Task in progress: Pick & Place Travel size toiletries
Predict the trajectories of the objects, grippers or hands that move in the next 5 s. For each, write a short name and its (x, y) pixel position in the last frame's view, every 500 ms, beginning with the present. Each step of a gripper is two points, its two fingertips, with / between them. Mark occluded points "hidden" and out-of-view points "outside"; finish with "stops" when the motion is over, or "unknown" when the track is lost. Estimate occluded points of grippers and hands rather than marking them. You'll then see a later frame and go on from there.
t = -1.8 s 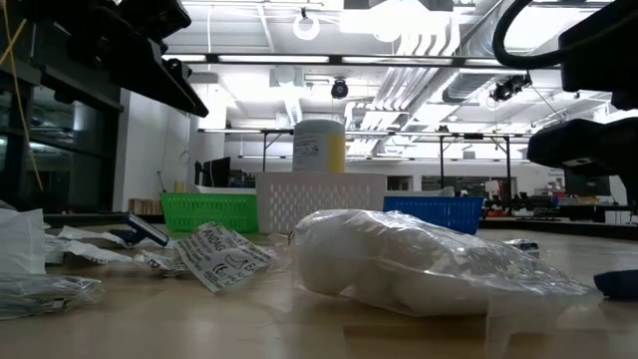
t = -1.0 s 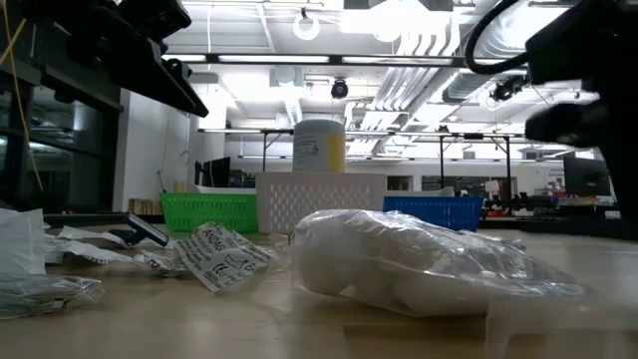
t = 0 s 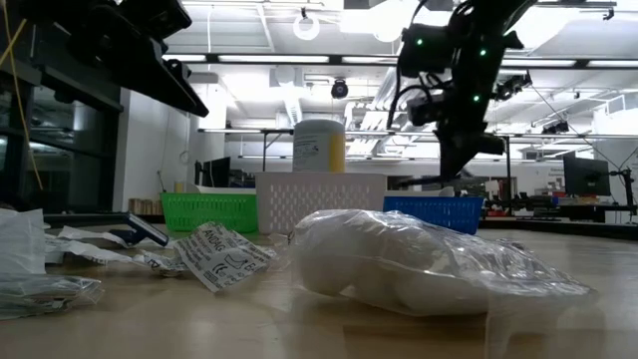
dark blue disposable razor: (110, 223) (110, 223) (110, 223) (110, 223) (113, 222) (118, 221) (165, 181) (242, 117) (318, 52) (334, 37) (333, 37)
robot's left gripper: (207, 113)/(194, 107) (207, 113)/(195, 107) (182, 145)/(158, 140) (147, 216)/(104, 217) (131, 243)/(97, 246) (115, 245)/(111, 245) (164, 187)/(160, 186) (293, 108)/(291, 108) (328, 50)/(327, 50) (328, 51)/(327, 51) (331, 44)/(330, 44)
robot's right gripper: (450, 177)/(449, 176) (442, 185)/(437, 179) (479, 174)/(473, 169) (488, 170)/(478, 166) (490, 169)/(479, 165) (491, 169)/(481, 166) (450, 151)/(442, 151) (389, 116)/(388, 119) (355, 56)/(357, 58) (347, 11)/(347, 17) (343, 1)/(343, 3)

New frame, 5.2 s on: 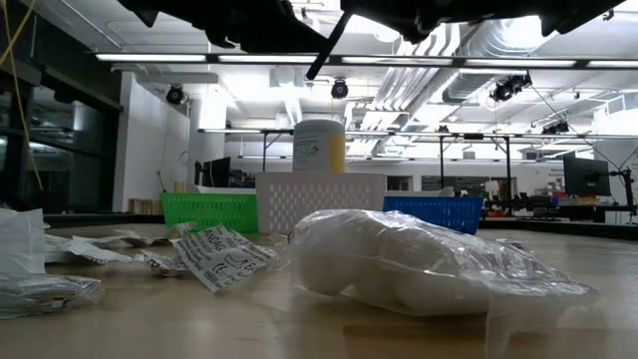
dark blue disposable razor: (333, 37) (388, 70) (416, 137) (414, 171) hidden hidden hidden hidden hidden hidden hidden
robot's left gripper: (331, 46)/(329, 46) (300, 78)/(299, 84) (267, 96)/(265, 101) (256, 111)/(254, 116) (254, 113)/(252, 118) (253, 115)/(250, 120) (243, 112)/(240, 117) (228, 106)/(226, 107) (213, 105)/(211, 104) (209, 117)/(205, 117) (209, 117)/(205, 117)
robot's right gripper: (343, 5)/(343, 6) (384, 54)/(385, 54) (416, 128)/(418, 129) (411, 156)/(414, 158) (405, 165)/(416, 171) (400, 159)/(415, 168) (398, 121)/(407, 131) (411, 73)/(413, 85) (424, 82)/(420, 96) (423, 160)/(422, 166) (449, 211)/(455, 208)

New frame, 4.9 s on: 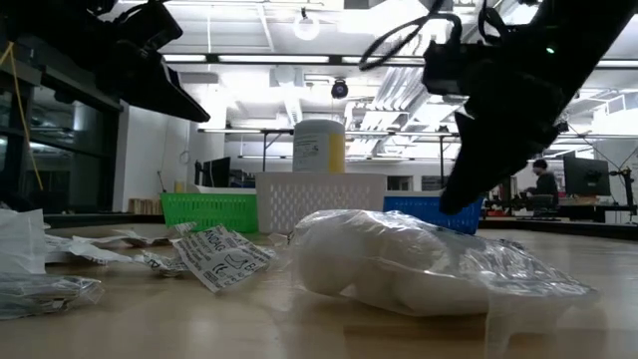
silver nail clipper: hidden hidden hidden (478, 214) (490, 210) (446, 175) (389, 133) (328, 107) (295, 92) (278, 88) (279, 91)
robot's left gripper: (209, 117)/(205, 117) (209, 117)/(205, 117) (209, 118)/(204, 118) (208, 119)/(203, 120) (208, 119)/(201, 119) (208, 120)/(202, 119) (235, 118)/(231, 118) (242, 112)/(242, 114) (260, 97)/(259, 92) (262, 96)/(262, 92) (279, 105)/(280, 102)
robot's right gripper: (443, 207)/(450, 206) (450, 245)/(457, 235) (457, 250)/(461, 246) (464, 231)/(466, 230) (471, 209)/(473, 209) (479, 192)/(481, 192) (380, 131)/(382, 131) (323, 105)/(325, 105) (289, 89)/(290, 90) (273, 84)/(275, 85) (272, 78)/(274, 79)

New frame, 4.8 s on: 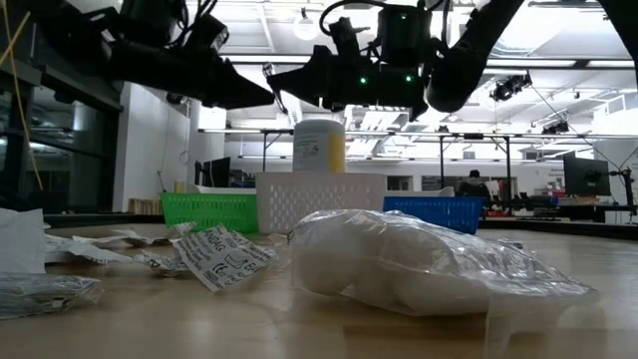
silver nail clipper: (276, 88) (283, 97) (291, 105) (292, 96) (284, 60) (280, 47) (276, 41) (278, 44) (267, 89) (253, 131) hidden
robot's left gripper: (274, 100)/(275, 97) (274, 115)/(278, 116) (258, 118)/(264, 123) (272, 100)/(274, 101) (278, 70)/(276, 64) (283, 55)/(280, 46) (289, 52)/(285, 44) (288, 55)/(287, 53) (277, 104)/(279, 104) (244, 164)/(246, 165) (237, 193)/(239, 194)
robot's right gripper: (272, 79)/(274, 80) (278, 89)/(280, 90) (307, 142)/(309, 143) (285, 81)/(286, 82) (280, 46)/(281, 47) (277, 23)/(278, 24) (274, 31)/(275, 32) (273, 35)/(275, 38) (296, 30)/(309, 45) (325, 41)/(338, 53) (328, 51)/(341, 64)

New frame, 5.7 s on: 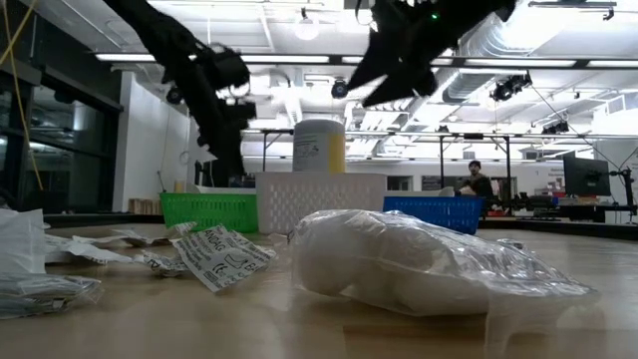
plastic-wrapped nail clipper: (496, 248) (496, 248) (496, 248) (496, 248) (496, 248) (497, 249) (501, 249) (514, 245) (509, 217) (463, 182) (402, 146)
robot's left gripper: (240, 172)/(242, 172) (238, 137)/(240, 137) (224, 117)/(223, 115) (225, 115)/(224, 112) (225, 115)/(224, 113) (224, 115)/(223, 114) (224, 116)/(223, 114) (223, 117)/(222, 116) (224, 124)/(223, 123) (260, 121)/(256, 118) (285, 114)/(275, 108)
robot's right gripper: (350, 89)/(365, 104) (375, 87)/(394, 115) (407, 92)/(432, 128) (425, 193)/(471, 221) (427, 177)/(485, 203) (447, 228)/(522, 235) (465, 255)/(532, 255) (511, 267)/(530, 266) (525, 207)/(534, 207) (459, 170)/(464, 168) (408, 170)/(411, 169)

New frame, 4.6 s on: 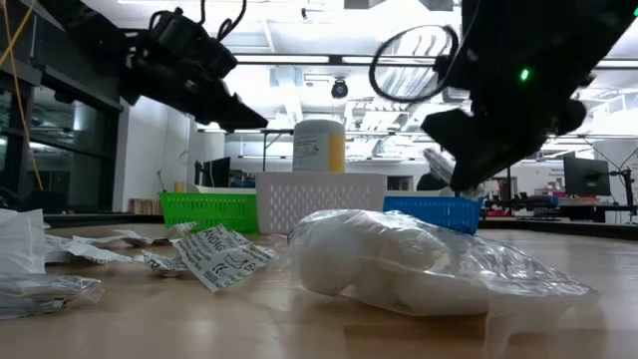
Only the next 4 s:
plastic-wrapped nail clipper: (454, 175) (390, 138) (326, 102) (286, 103) (281, 100) (279, 118) (257, 151) (243, 177) hidden
robot's left gripper: (266, 123)/(262, 119) (289, 108)/(278, 101) (296, 98)/(288, 90) (298, 92)/(291, 82) (294, 92)/(292, 89) (293, 103)/(292, 101) (266, 145)/(267, 145) (251, 175)/(253, 176) (252, 176)/(256, 178)
robot's right gripper: (458, 179)/(463, 177) (384, 164)/(387, 164) (319, 117)/(320, 118) (281, 116)/(283, 117) (281, 116)/(283, 117) (284, 117)/(298, 125) (319, 100)/(338, 111) (320, 100)/(338, 111) (325, 110)/(342, 120)

